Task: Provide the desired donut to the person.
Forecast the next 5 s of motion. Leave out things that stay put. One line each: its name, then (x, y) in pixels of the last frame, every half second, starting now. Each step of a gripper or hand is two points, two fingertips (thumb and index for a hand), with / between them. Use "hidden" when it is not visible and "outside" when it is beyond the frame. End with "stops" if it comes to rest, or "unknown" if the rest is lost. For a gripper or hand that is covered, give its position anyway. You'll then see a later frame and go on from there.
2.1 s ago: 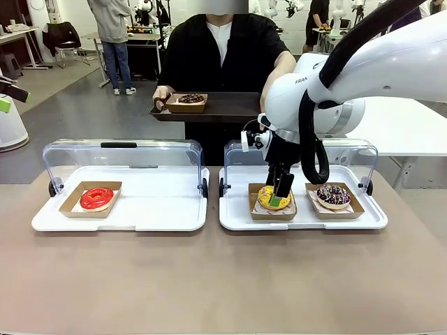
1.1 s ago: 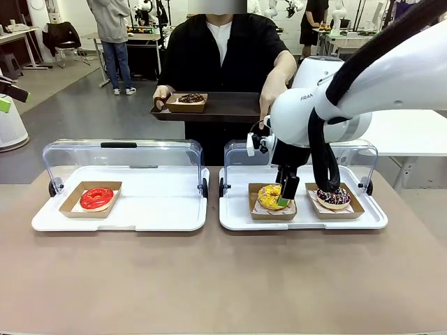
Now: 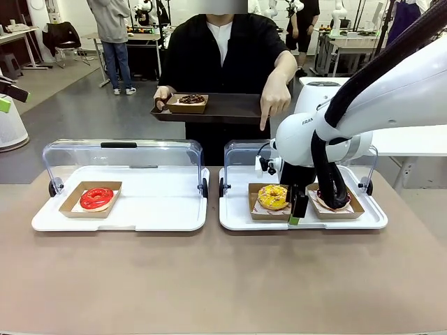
yellow donut in paper box: (272, 201) (272, 201) (272, 201) (272, 201) (272, 202) (273, 203) (274, 204) (273, 202) (271, 198) (272, 198) (277, 189)
hand on the right: (271, 114)/(262, 130) (271, 114)/(262, 131) (271, 114)/(262, 131) (270, 114)/(261, 131) (271, 114)/(262, 131) (271, 114)/(263, 131) (271, 114)/(262, 131) (271, 114)/(263, 130) (272, 115)/(265, 128) (276, 112)/(270, 124) (272, 91)/(277, 102)
robot's right gripper: (289, 204)/(292, 224) (290, 205)/(293, 226) (290, 205)/(293, 226) (289, 207)/(293, 227) (290, 219)/(291, 224) (290, 222)/(291, 227) (291, 225)/(291, 226) (291, 224)/(291, 225) (288, 210)/(288, 211) (289, 209)/(289, 210) (297, 200)/(297, 200)

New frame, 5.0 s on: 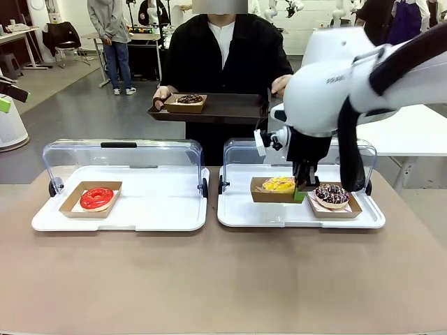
yellow donut in paper box: (277, 189) (269, 155) (260, 122) (255, 107) (253, 104) (253, 103) (253, 103) (247, 107) (239, 117) (240, 120) (236, 121)
chocolate donut in paper box: (186, 103) (185, 105) (185, 106) (179, 114) (174, 119) stops
dark serving tray: (210, 107) (210, 109) (211, 111) (207, 120) (203, 126) stops
hand on the left: (161, 98)/(160, 109) (159, 99)/(158, 111) (157, 101)/(155, 113) (149, 106)/(147, 119) (144, 110)/(142, 123) (143, 111)/(141, 123) stops
hand on the right: (272, 91)/(277, 102) (272, 93)/(275, 106) (271, 95)/(272, 110) (274, 107)/(272, 122) (276, 114)/(272, 129) stops
robot's right gripper: (297, 200)/(297, 200) (309, 177)/(309, 177) (296, 121)/(296, 122) (277, 110)/(277, 110) (276, 106)/(276, 107) (276, 107)/(276, 107) (276, 107)/(276, 107) (269, 110)/(269, 111) (258, 119)/(258, 120) (259, 121)/(259, 122) (256, 123)/(256, 124)

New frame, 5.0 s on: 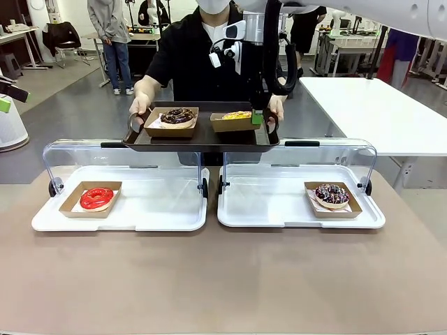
yellow donut in paper box: (236, 121) (237, 122) (238, 125) (236, 124) (235, 123) (238, 118) (246, 109) (289, 96) (330, 89) (344, 85) (360, 102)
chocolate donut in paper box: (172, 121) (172, 120) (172, 119) (171, 119) (170, 119) (175, 113) (184, 105) (237, 97) (299, 98) (339, 96) (365, 114)
dark serving tray: (201, 128) (201, 126) (201, 125) (199, 124) (198, 124) (203, 119) (212, 110) (263, 100) (314, 97) (340, 94) (362, 110)
hand on the left: (141, 113)/(140, 124) (141, 111)/(140, 123) (141, 110)/(140, 122) (139, 110)/(139, 121) (138, 110)/(138, 121) (143, 106)/(142, 117) (152, 98)/(150, 110) (209, 92)/(209, 106) (275, 98)/(278, 109) (327, 100)/(330, 107) (366, 124)/(363, 131)
hand on the right: (274, 113)/(271, 128) (273, 112)/(270, 126) (273, 111)/(270, 125) (272, 110)/(268, 124) (269, 109)/(267, 123) (270, 104)/(270, 118) (275, 96)/(275, 110) (291, 86)/(300, 94) (318, 80)/(325, 82) (315, 77)/(326, 79) (330, 96)/(336, 96)
robot's right gripper: (256, 123)/(256, 124) (253, 116)/(260, 125) (253, 113)/(261, 123) (253, 113)/(261, 123) (259, 101)/(268, 111) (307, 74)/(321, 84) (335, 94)/(351, 105) (335, 94)/(351, 105) (339, 78)/(355, 88) (395, 76)/(404, 83) (413, 97)/(428, 108)

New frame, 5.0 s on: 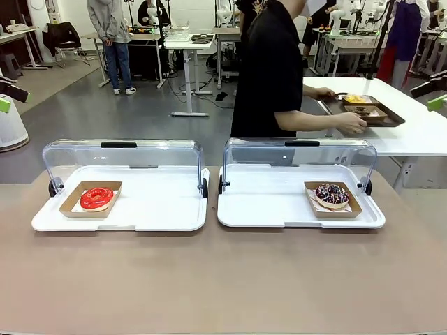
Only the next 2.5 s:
yellow donut in paper box: (360, 102) (365, 105) (369, 107) (374, 110) stops
chocolate donut in paper box: (365, 114) (371, 117) (377, 120) (383, 124) stops
dark serving tray: (362, 110) (367, 114) (372, 117) (377, 120) stops
hand on the left: (366, 124)/(363, 131) (369, 123)/(371, 132) (372, 123)/(379, 134) (376, 123)/(388, 135) stops
hand on the right: (330, 96)/(336, 96) (332, 99)/(339, 98) (335, 103)/(343, 100) (338, 106)/(346, 103) stops
robot's right gripper: (413, 97)/(428, 108) (424, 103)/(446, 118) stops

